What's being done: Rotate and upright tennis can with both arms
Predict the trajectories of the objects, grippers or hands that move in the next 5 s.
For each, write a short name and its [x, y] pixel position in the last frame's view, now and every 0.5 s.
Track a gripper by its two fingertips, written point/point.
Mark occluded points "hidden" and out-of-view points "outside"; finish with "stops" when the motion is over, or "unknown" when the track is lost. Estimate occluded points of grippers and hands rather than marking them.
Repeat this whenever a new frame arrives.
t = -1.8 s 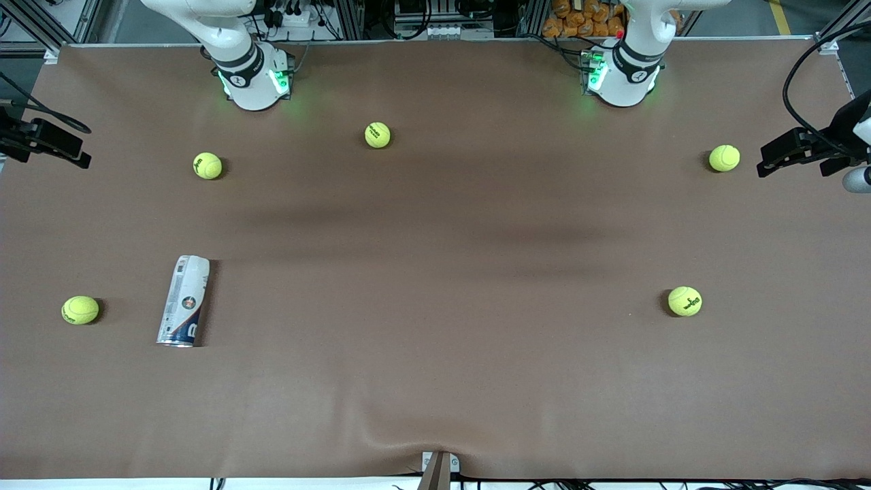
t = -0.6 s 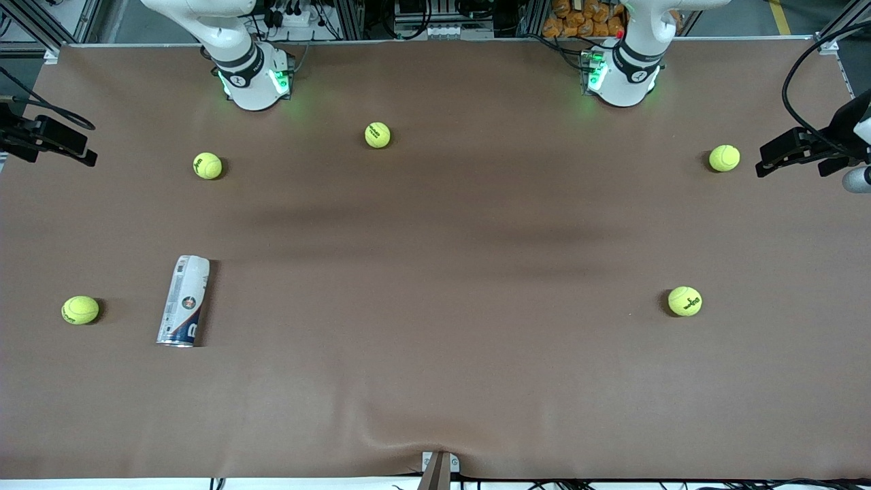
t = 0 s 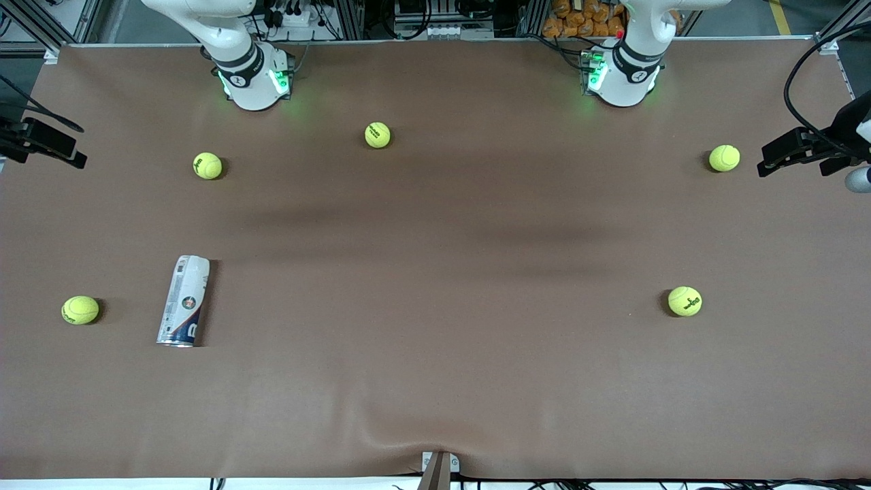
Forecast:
robot's right gripper: [28, 158]/[82, 163] [7, 157]/[63, 162] outside/[47, 150] [103, 216]/[148, 220] [142, 269]/[180, 273] [141, 283]/[179, 285] [153, 302]/[189, 301] [162, 304]/[197, 301] [166, 298]/[200, 295] [171, 298]/[199, 293] [176, 299]/[200, 294]

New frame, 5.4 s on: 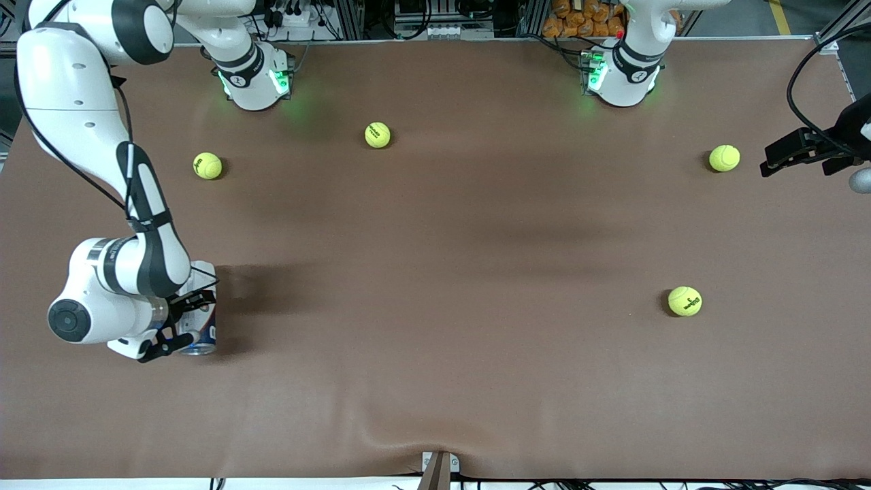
white and blue tennis can: [197, 309] [262, 320] [359, 283] [407, 249] [417, 248] stops
robot's left gripper: [765, 172]/[822, 170] [765, 172]/[823, 170] [766, 172]/[824, 170] [766, 172]/[824, 170] [774, 172]/[832, 169] [772, 173]/[828, 170] [732, 190]/[779, 190] [668, 218]/[700, 219] [611, 246]/[630, 243] [564, 257]/[581, 255] [530, 254]/[543, 257]
robot's right gripper: [187, 310]/[211, 300] [250, 323]/[270, 303] [349, 296]/[359, 270] [412, 259]/[411, 232] [415, 264]/[412, 234] [414, 263]/[411, 229] [408, 243]/[406, 207] [297, 279]/[325, 244] [186, 264]/[235, 246] [61, 205]/[116, 203] [20, 167]/[73, 169]

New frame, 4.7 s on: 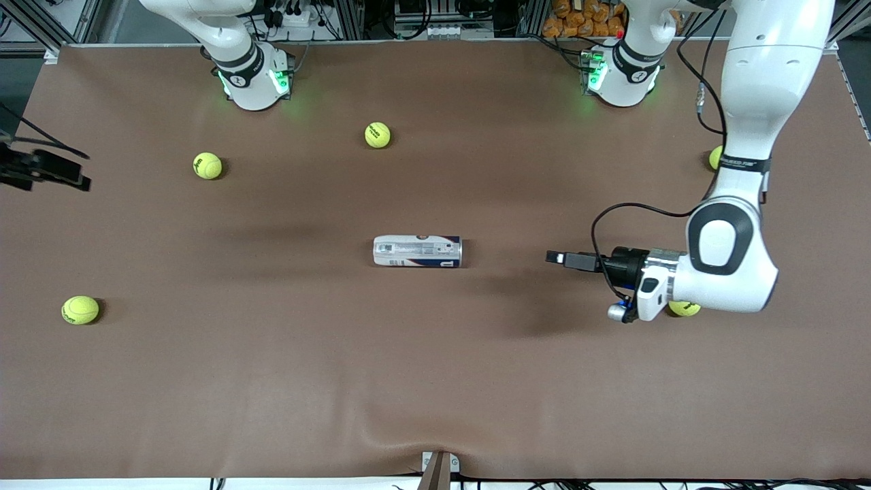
white and blue tennis can: [418, 250] [418, 250] [418, 250] [418, 250] [418, 251] [417, 251] [416, 249] [415, 248] [430, 238] [445, 228] [453, 215]
robot's left gripper: [548, 257]/[564, 256] [512, 251]/[525, 255] [475, 251]/[488, 256] [455, 245]/[467, 250] [447, 246]/[456, 250] [447, 251]/[449, 252] [443, 256]/[443, 256] [435, 249]/[436, 249] [444, 250]/[446, 249] [447, 228]/[448, 227] [450, 212]/[452, 211]
robot's right gripper: [35, 187]/[89, 187] [21, 163]/[74, 166] [29, 161]/[82, 164] [38, 167]/[90, 170] [49, 172]/[100, 174] [42, 173]/[93, 176] [42, 176]/[93, 179] [37, 183]/[89, 186] [18, 170]/[73, 174] [8, 154]/[64, 158] [2, 145]/[59, 149]

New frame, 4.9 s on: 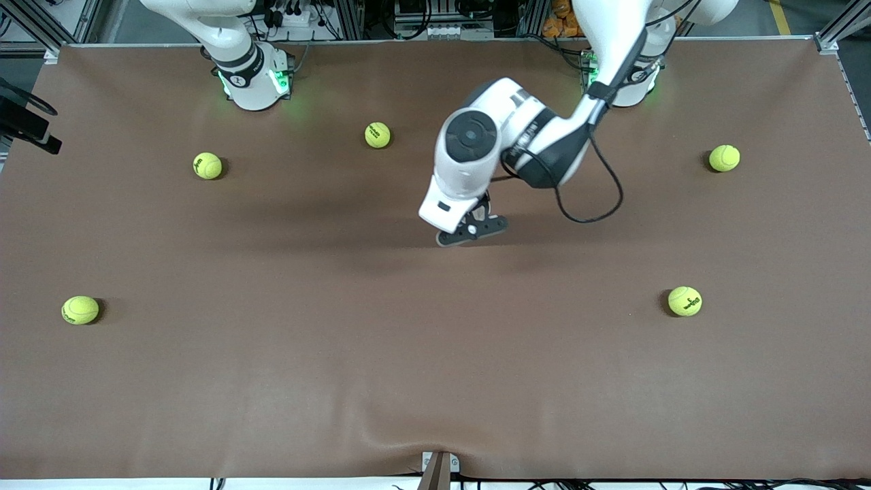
robot's left gripper: [452, 215]/[454, 214] [447, 211]/[449, 211] [438, 216]/[448, 212] [418, 222]/[454, 208] [431, 226]/[470, 210] [498, 261]/[538, 241] [556, 284]/[597, 266] [625, 278]/[671, 265] [696, 215]/[753, 206] [719, 162]/[775, 155] [749, 192]/[804, 185]

